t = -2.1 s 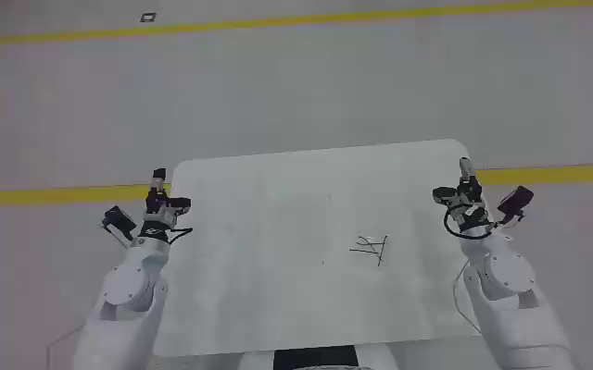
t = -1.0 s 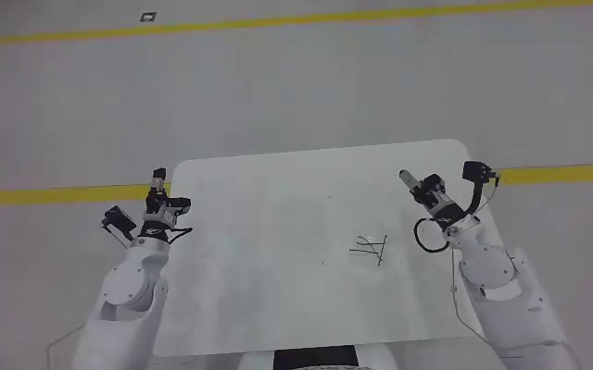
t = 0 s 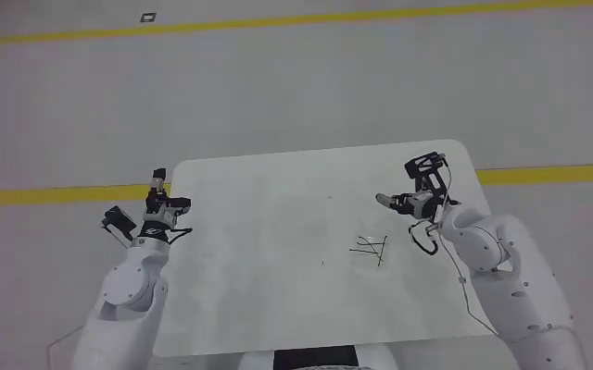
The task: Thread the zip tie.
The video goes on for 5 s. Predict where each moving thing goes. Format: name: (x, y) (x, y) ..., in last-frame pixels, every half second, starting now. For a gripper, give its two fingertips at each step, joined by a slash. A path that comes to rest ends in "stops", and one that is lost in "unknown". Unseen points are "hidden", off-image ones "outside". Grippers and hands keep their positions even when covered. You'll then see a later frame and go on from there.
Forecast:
robot's right gripper: (374, 197)/(419, 181) (372, 213)/(415, 194) (368, 244)/(405, 212) (368, 252)/(404, 220) (357, 263)/(386, 222) (354, 271)/(382, 230) (352, 271)/(379, 230) (353, 268)/(381, 229) (361, 253)/(369, 242) (360, 255)/(369, 242) (359, 258)/(368, 244)

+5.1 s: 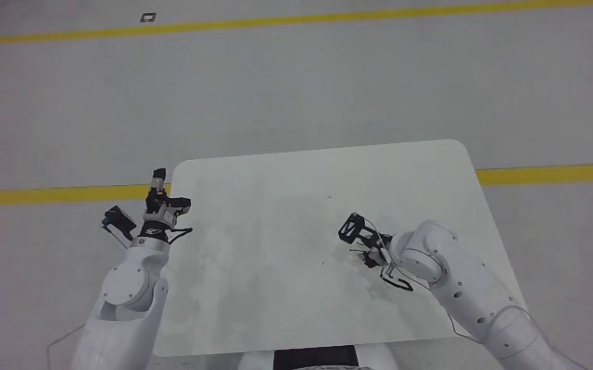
black zip tie: (365, 252) (365, 252) (363, 249) (362, 247) (359, 241) (350, 233) (336, 220) (323, 208) (315, 201) (316, 197) (315, 187)
robot's left gripper: (181, 200)/(159, 169) (181, 200)/(159, 169) (181, 200)/(159, 169) (181, 201)/(159, 169) (181, 200)/(159, 169) (181, 200)/(159, 169) (181, 200)/(159, 169) (181, 200)/(159, 169) (181, 201)/(159, 169) (177, 192)/(183, 174) (184, 190)/(221, 195)
robot's right gripper: (358, 257)/(367, 244) (359, 255)/(365, 246) (362, 251)/(362, 250) (361, 246)/(361, 245) (356, 236)/(356, 236) (351, 232)/(351, 232) (326, 209)/(326, 209) (320, 207)/(320, 207) (313, 197)/(314, 197) (314, 194)/(315, 194) (317, 180)/(317, 180)

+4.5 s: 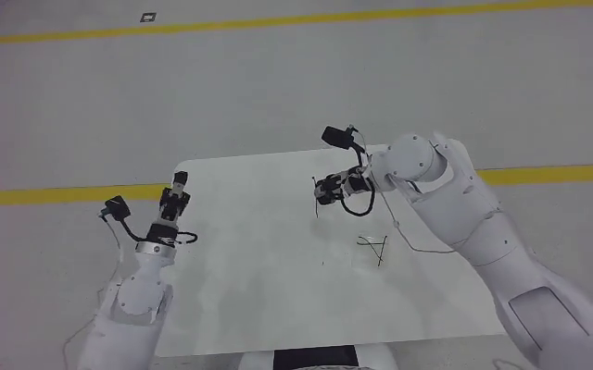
black zip tie: (316, 197) (315, 187) (315, 178) (304, 168) (295, 169) (291, 171) stops
robot's left gripper: (177, 192)/(183, 174) (184, 190)/(221, 195) (199, 186)/(248, 210) (219, 188)/(265, 223) (224, 187)/(271, 222) (240, 178)/(283, 215) (250, 180)/(289, 217) (250, 180)/(289, 217) (247, 177)/(285, 213) (259, 167)/(290, 206) (259, 167)/(289, 205)
robot's right gripper: (314, 194)/(315, 194) (317, 180)/(317, 180) (314, 176)/(315, 176) (301, 165)/(302, 165) (295, 168)/(295, 168) (290, 168)/(290, 169) (285, 172)/(285, 172) (285, 172)/(285, 172) (286, 172)/(286, 172) stops

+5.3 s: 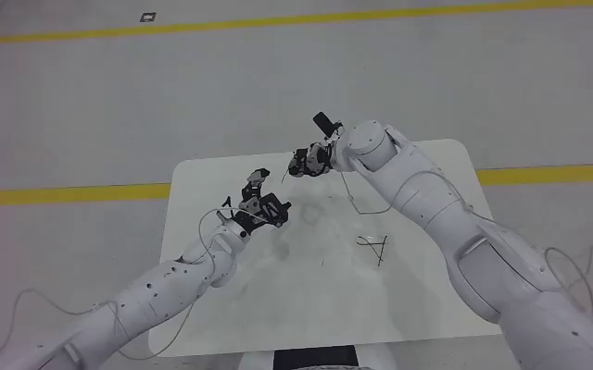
robot's left gripper: (259, 166)/(289, 205) (259, 164)/(286, 202) (270, 170)/(283, 190) (273, 170)/(283, 187) (275, 171)/(281, 182) (275, 170)/(282, 183) (277, 171)/(281, 178) (279, 175)/(279, 175) stops
robot's right gripper: (288, 165)/(289, 166) (293, 160)/(293, 160) (295, 163)/(295, 163) (289, 168)/(289, 168) (288, 169)/(288, 170) (284, 171)/(285, 172) (283, 174)/(283, 175) (283, 173)/(283, 173) (283, 174)/(284, 174) (284, 173)/(284, 173) (277, 163)/(293, 181)

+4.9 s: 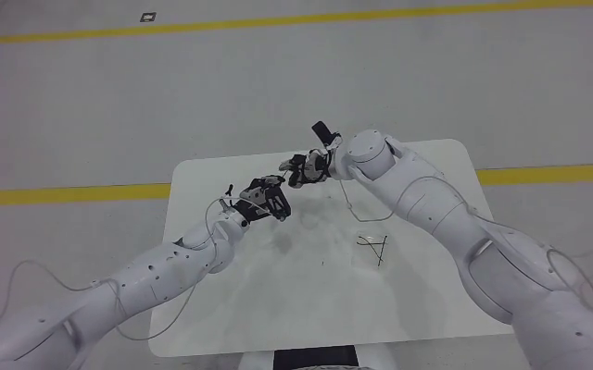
black zip tie: (282, 177) (283, 177) (282, 181) (279, 186) (276, 187) (265, 185) (263, 184) (260, 184) (262, 189) (265, 194) (266, 202)
robot's left gripper: (279, 175)/(279, 175) (279, 176)/(279, 176) (278, 182)/(279, 182) (277, 187)/(277, 187) (274, 187)/(274, 188) (265, 187)/(266, 188) (266, 189)/(266, 189) (261, 186)/(261, 186) (265, 191)/(265, 191) (264, 195)/(264, 195) (264, 208)/(264, 208)
robot's right gripper: (280, 168)/(289, 177) (281, 152)/(308, 185) (288, 147)/(314, 182) (293, 148)/(318, 183) (293, 148)/(318, 183) (293, 148)/(318, 183) (293, 148)/(318, 183) (301, 152)/(321, 183) (300, 157)/(315, 187) (310, 162)/(317, 194) (312, 169)/(314, 202)

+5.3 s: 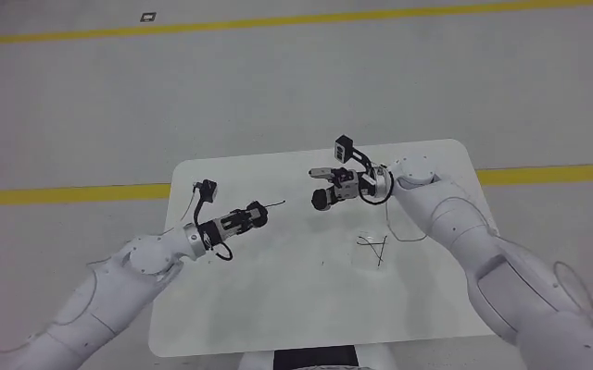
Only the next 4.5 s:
black zip tie: (267, 206) (270, 214) (269, 218) (267, 220) (267, 220) (267, 220) (267, 220) (267, 220) (269, 219) (274, 216)
robot's left gripper: (265, 210)/(265, 209) (265, 218)/(265, 218) (264, 222)/(264, 222) (263, 224)/(262, 224) (263, 224)/(262, 224) (263, 224)/(262, 224) (263, 224)/(262, 224) (263, 224)/(262, 224) (263, 224)/(262, 224) (266, 237)/(252, 211)
robot's right gripper: (311, 170)/(313, 203) (311, 178)/(311, 207) (310, 185)/(306, 212) (311, 186)/(305, 213) (305, 200)/(301, 222) (291, 211)/(290, 220) (285, 216)/(284, 220) (283, 216)/(283, 219) (283, 218)/(283, 218) (289, 212)/(289, 212)

